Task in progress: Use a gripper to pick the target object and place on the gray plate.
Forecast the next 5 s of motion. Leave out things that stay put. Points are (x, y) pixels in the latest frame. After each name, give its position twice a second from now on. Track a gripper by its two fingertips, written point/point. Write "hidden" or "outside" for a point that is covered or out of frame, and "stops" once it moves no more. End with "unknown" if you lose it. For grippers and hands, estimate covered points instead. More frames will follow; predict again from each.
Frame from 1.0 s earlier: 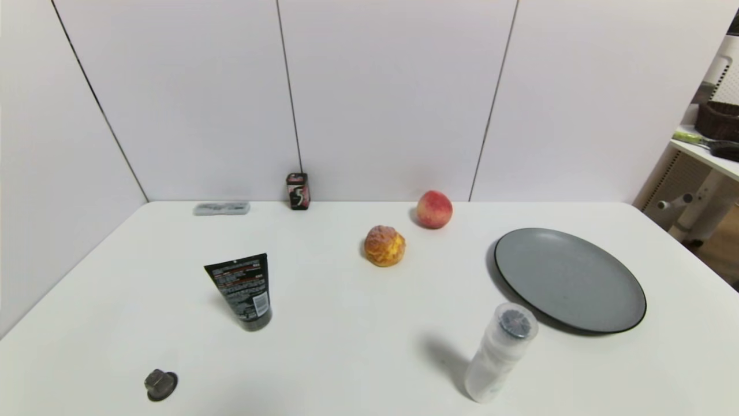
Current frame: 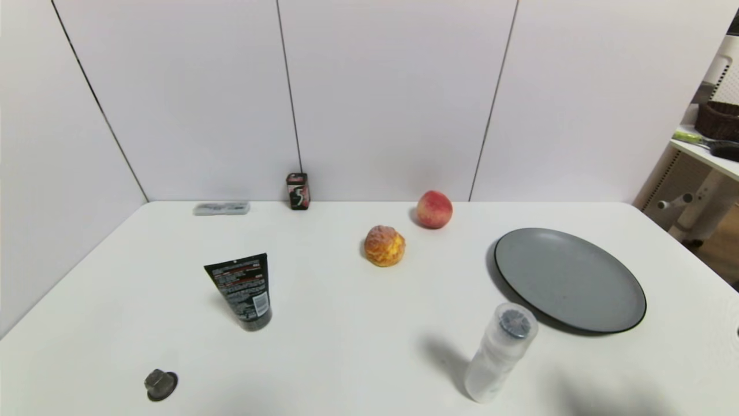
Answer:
red peach: (434, 209) (434, 209) (434, 209) (434, 209) (434, 209) (434, 209) (434, 209) (435, 208) (436, 207) (470, 197) (550, 214)
robot's right gripper: outside (602, 198)/(659, 186) (480, 183)/(517, 172) (441, 187)/(474, 174) (434, 204)/(466, 189) (421, 210)/(451, 195) (415, 214)/(445, 199) (416, 213)/(445, 198) (421, 209)/(441, 199) (454, 198)/(476, 188) (536, 213)/(563, 206)

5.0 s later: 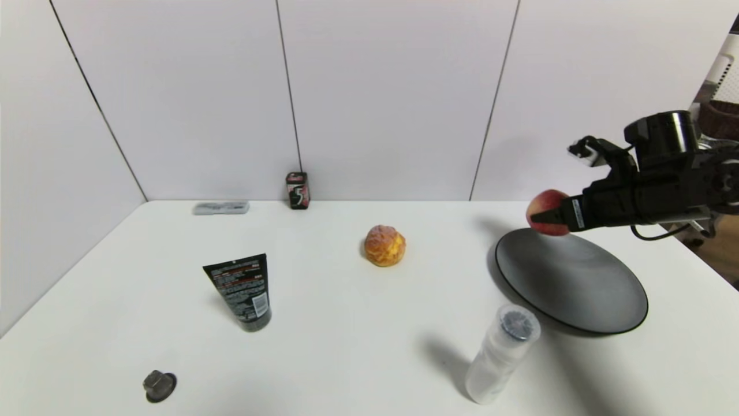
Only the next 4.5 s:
red peach: (550, 214) (569, 243) (570, 250) (569, 255) stops
robot's right gripper: (536, 213)/(563, 206) (555, 242)/(584, 235) (555, 256)/(583, 248) (551, 258)/(586, 248) (569, 249)/(614, 237) (668, 258)/(735, 239) outside outside outside outside

